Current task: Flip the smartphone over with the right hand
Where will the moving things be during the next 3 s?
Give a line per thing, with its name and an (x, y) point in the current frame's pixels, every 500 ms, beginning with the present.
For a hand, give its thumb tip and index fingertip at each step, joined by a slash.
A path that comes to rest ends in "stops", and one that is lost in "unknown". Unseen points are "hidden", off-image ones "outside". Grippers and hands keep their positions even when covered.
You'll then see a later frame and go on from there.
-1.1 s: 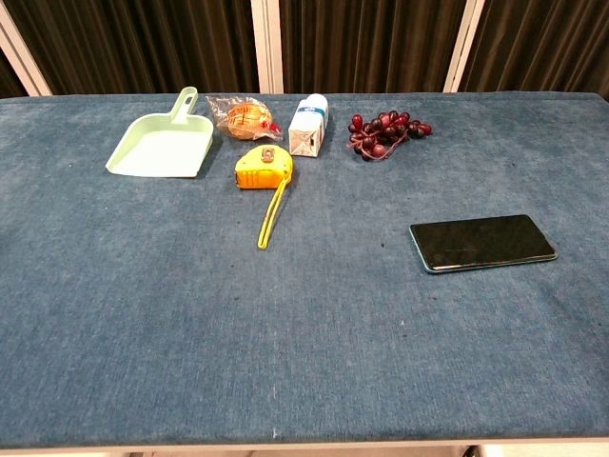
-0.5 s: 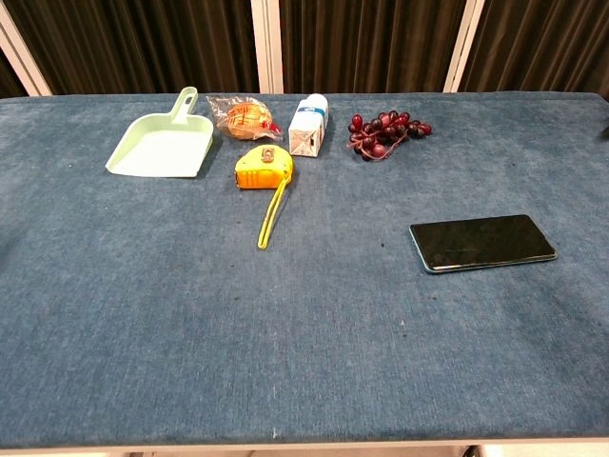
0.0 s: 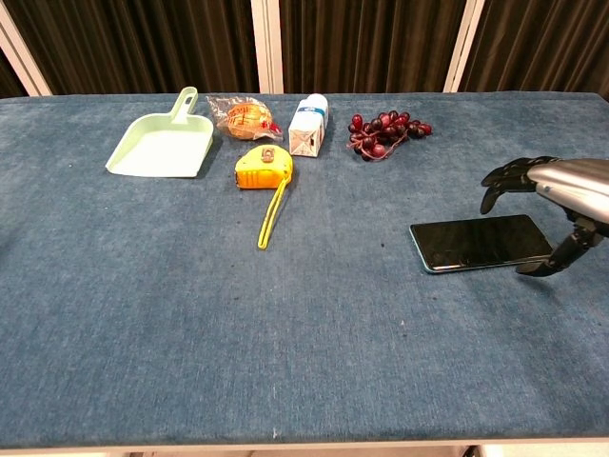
light blue smartphone: (482, 243) (482, 242) (481, 236) (488, 222) (481, 203) (472, 201) (471, 205)
right robot hand: (517, 270)/(482, 212) (499, 274)/(469, 222) (493, 261)/(466, 221) (504, 227)/(477, 215) (495, 191)/(473, 181) (532, 156)/(506, 124) (600, 133)/(568, 56)

